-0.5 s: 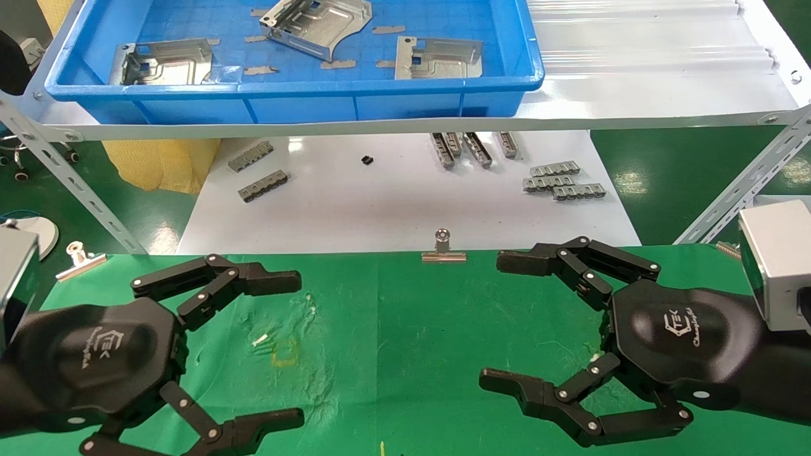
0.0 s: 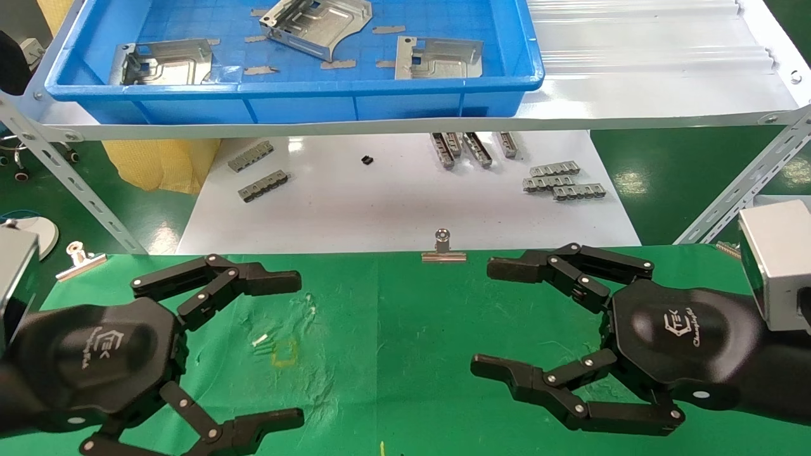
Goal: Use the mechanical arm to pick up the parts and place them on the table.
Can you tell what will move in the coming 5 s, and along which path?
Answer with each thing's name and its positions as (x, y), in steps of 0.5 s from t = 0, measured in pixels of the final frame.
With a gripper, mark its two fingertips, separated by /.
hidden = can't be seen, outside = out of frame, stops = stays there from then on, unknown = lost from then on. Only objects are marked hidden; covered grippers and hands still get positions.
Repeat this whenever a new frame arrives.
stamped metal bracket: (317, 24) (317, 24) (317, 24) (317, 24) (317, 24) (317, 24) (316, 22) hidden hidden hidden (275, 343)
robot's left gripper: (316, 406)/(312, 293) (317, 406)/(312, 293) (331, 281)/(314, 196) (339, 4)/outside (327, 11)/outside (325, 8)/outside (312, 2)/outside outside outside (312, 165)/(310, 155) (301, 298)/(301, 289)
robot's right gripper: (547, 347)/(548, 267) (536, 327)/(537, 281) (532, 308)/(532, 296) (532, 304)/(532, 300) (532, 304)/(532, 299) (532, 313)/(533, 292) (539, 335)/(541, 275) (550, 352)/(551, 265) stops

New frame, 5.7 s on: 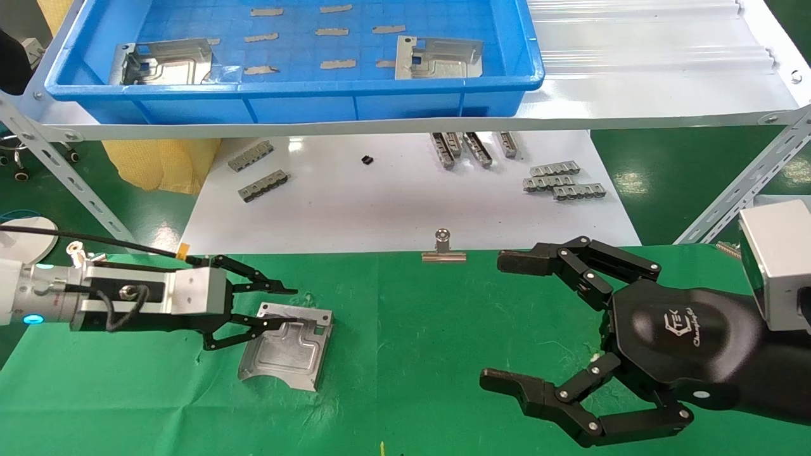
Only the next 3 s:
robot's left gripper: (303, 312)/(303, 298) (295, 306)/(287, 273) (297, 308)/(283, 258) (301, 301)/(285, 242) (305, 308)/(290, 240) (311, 353)/(301, 263) (317, 422)/(315, 302)

